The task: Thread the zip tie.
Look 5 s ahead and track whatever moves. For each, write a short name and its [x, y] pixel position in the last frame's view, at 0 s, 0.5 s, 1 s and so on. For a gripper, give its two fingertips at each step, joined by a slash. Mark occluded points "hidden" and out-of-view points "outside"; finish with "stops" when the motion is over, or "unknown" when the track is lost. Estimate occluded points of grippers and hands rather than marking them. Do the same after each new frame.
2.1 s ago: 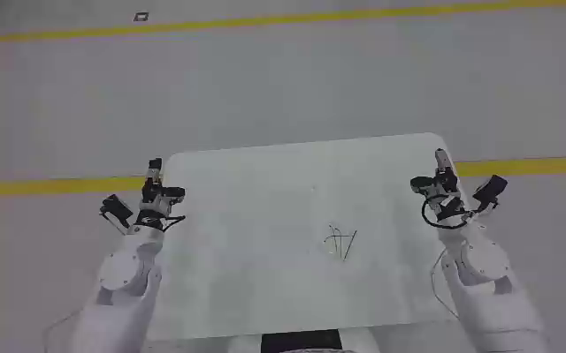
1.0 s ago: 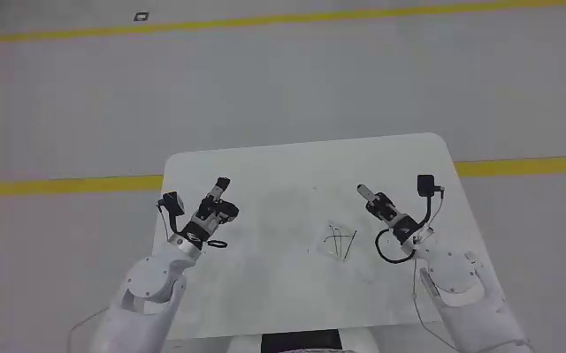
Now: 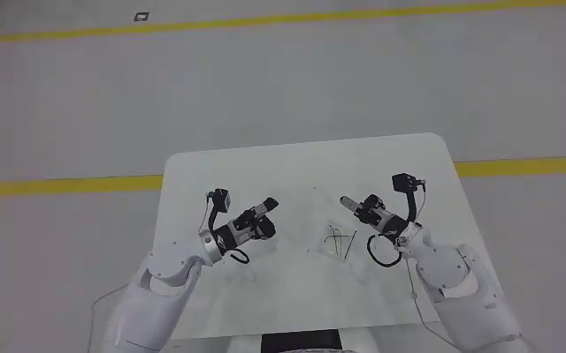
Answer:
robot's left gripper: [271, 225]/[273, 201] [271, 232]/[271, 202] [268, 237]/[265, 203] [260, 220]/[262, 200] stops
robot's right gripper: [341, 198]/[367, 202] [341, 198]/[367, 202] [341, 198]/[367, 202] [341, 198]/[367, 202] [327, 217]/[365, 204] [322, 233]/[360, 213] [314, 256]/[352, 233] [314, 257]/[355, 231] [309, 251]/[354, 228] [307, 249]/[352, 229] [310, 245]/[355, 231]

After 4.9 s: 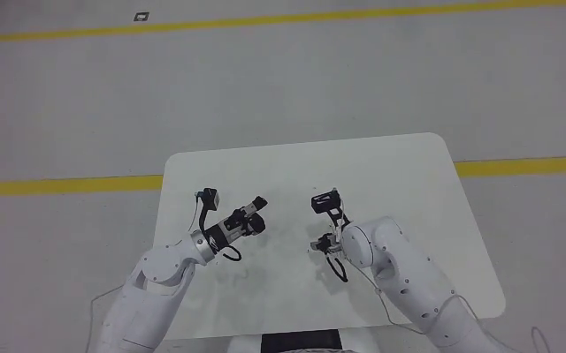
robot's right gripper: [309, 246]/[355, 231] [308, 243]/[354, 230] [307, 243]/[353, 228] [325, 238]/[338, 234] [328, 236]/[336, 234] [330, 239]/[336, 237] [330, 239]/[336, 238] [332, 238]/[337, 237] [334, 238]/[334, 238] [335, 235]/[336, 235] [328, 230]/[328, 230]

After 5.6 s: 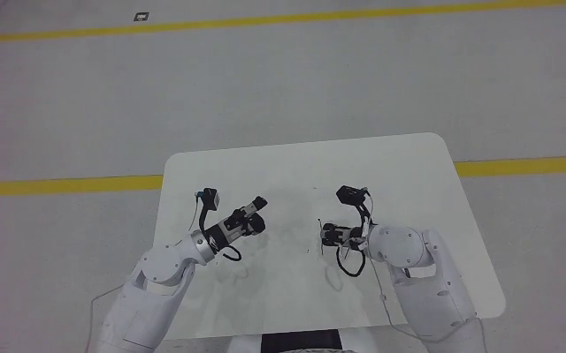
black zip tie: [321, 237] [312, 232] [315, 231] [314, 223] [312, 215] [311, 207] [316, 199] [316, 195] [313, 199] [318, 196] [318, 193]
robot's left gripper: [260, 220]/[262, 200] [260, 220]/[262, 200] [260, 220]/[262, 200] [260, 220]/[262, 200] [260, 220]/[262, 200] [260, 220]/[262, 200] [260, 220]/[262, 200] [260, 220]/[262, 200] [257, 219]/[270, 206] [247, 212]/[279, 226] [239, 205]/[278, 232]
robot's right gripper: [320, 233]/[321, 233] [312, 228]/[312, 229] [314, 228]/[314, 228] [311, 228]/[311, 228] [309, 213]/[309, 214] [309, 205]/[309, 205] [311, 199]/[311, 200] [314, 194]/[314, 194] [313, 196]/[313, 197] [320, 192]/[320, 192] [319, 190]/[319, 191]

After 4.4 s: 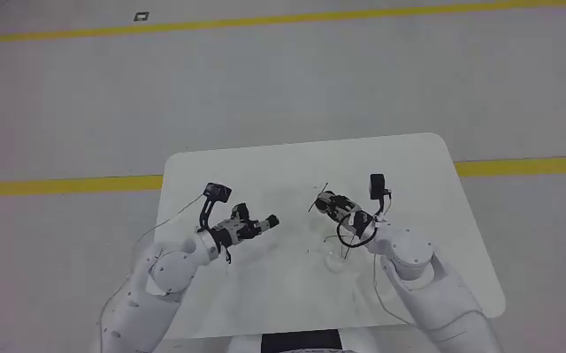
robot's left gripper: [245, 211]/[277, 221] [245, 208]/[282, 230] [244, 196]/[282, 234] [253, 196]/[283, 241] [267, 194]/[287, 244] [266, 193]/[284, 243] [272, 189]/[284, 240] [274, 189]/[284, 238] [278, 185]/[287, 234] [280, 184]/[287, 232] [286, 180]/[292, 228]

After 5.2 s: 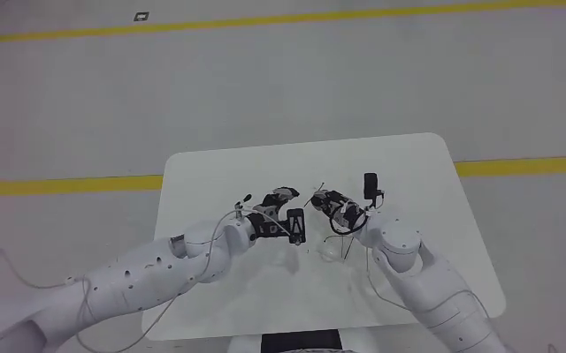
black zip tie: [314, 195] [310, 197] [306, 200] [304, 201] [304, 201] [302, 202] [298, 204] [296, 204] [292, 207] [287, 200] [290, 201]
robot's left gripper: [289, 184]/[293, 223] [293, 190]/[295, 219] [296, 193]/[297, 215] [297, 197]/[298, 211] [298, 203]/[298, 204] [297, 202]/[297, 203] [295, 202]/[295, 202] [291, 203]/[291, 203] [288, 207]/[288, 208] [282, 203]/[282, 203] [286, 205]/[287, 206]
robot's right gripper: [315, 192]/[315, 192] [311, 194]/[311, 194] [307, 197]/[307, 197] [306, 198]/[306, 198] [305, 199]/[305, 199] [306, 199]/[306, 200] [316, 176]/[320, 212] [341, 164]/[337, 197] stops

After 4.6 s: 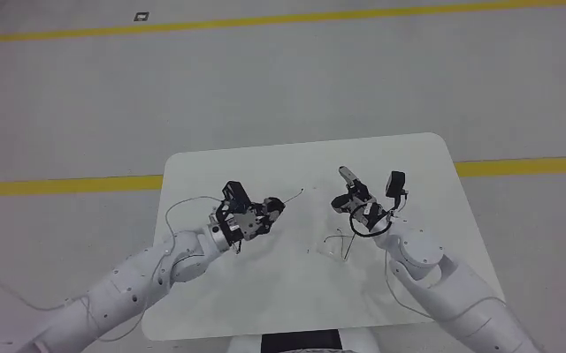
black zip tie: [287, 200] [291, 201] [295, 203] [295, 208] [294, 214] [290, 217] [286, 221] [281, 226] [279, 229] [277, 232] [275, 234]
robot's left gripper: [283, 204]/[283, 204] [286, 205]/[287, 206] [299, 207]/[299, 207] [296, 214]/[296, 214] [295, 219]/[295, 219] [290, 221]/[290, 221] [282, 225]/[282, 225] [278, 230]/[278, 230] [269, 232]/[269, 232] [269, 234]/[269, 234] [268, 239]/[268, 238]
robot's right gripper: [342, 166]/[337, 200] [342, 166]/[337, 200] [342, 166]/[337, 200] [342, 166]/[337, 200] [342, 166]/[337, 200] [342, 166]/[337, 200] [342, 166]/[337, 200] [342, 166]/[337, 200] [316, 185]/[312, 216] [310, 193]/[302, 222] [311, 203]/[299, 230]

